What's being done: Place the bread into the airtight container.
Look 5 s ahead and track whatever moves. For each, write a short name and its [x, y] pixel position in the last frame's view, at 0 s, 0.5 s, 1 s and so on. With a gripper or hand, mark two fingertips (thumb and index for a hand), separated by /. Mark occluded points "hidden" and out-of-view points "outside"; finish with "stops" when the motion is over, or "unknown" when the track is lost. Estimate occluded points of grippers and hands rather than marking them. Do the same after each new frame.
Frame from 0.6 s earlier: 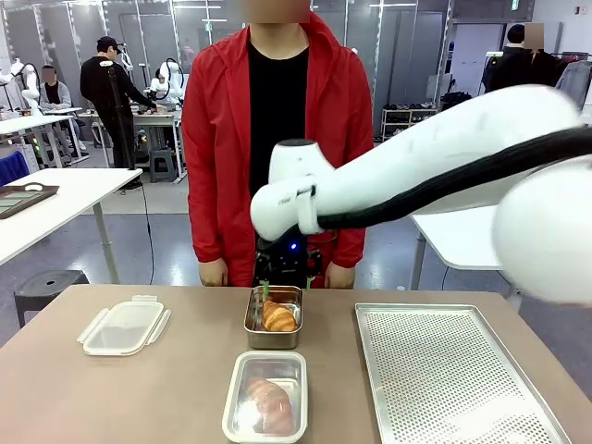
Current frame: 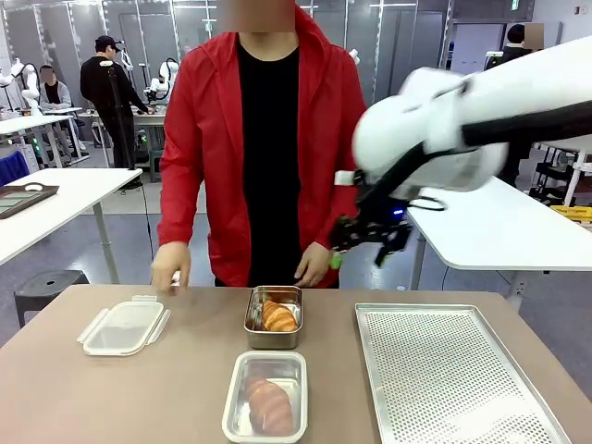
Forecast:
clear plastic lid with white clips: [124, 327] [174, 320] [224, 314] [275, 307] stops
human hand on the left: [183, 287]/[168, 294] [205, 290]/[191, 298] [226, 294]/[213, 302] [248, 297]/[235, 305] [252, 299]/[242, 311] [252, 302]/[238, 318] [274, 322]/[272, 342] [246, 306]/[242, 321] [218, 291]/[213, 300] [226, 285]/[220, 291] [243, 284]/[236, 291]
human hand on the right: [296, 277]/[298, 286] [298, 284]/[303, 294] [300, 292]/[309, 302] [302, 300]/[314, 310] [301, 300]/[307, 312] [298, 298]/[306, 315] [272, 288]/[275, 301] [301, 277]/[303, 286] [330, 266]/[332, 272] [327, 277]/[332, 283] [342, 289]/[348, 295]
robot's right gripper: [372, 268]/[332, 267] [492, 228]/[452, 229] outside/[551, 246] outside/[556, 254] stops

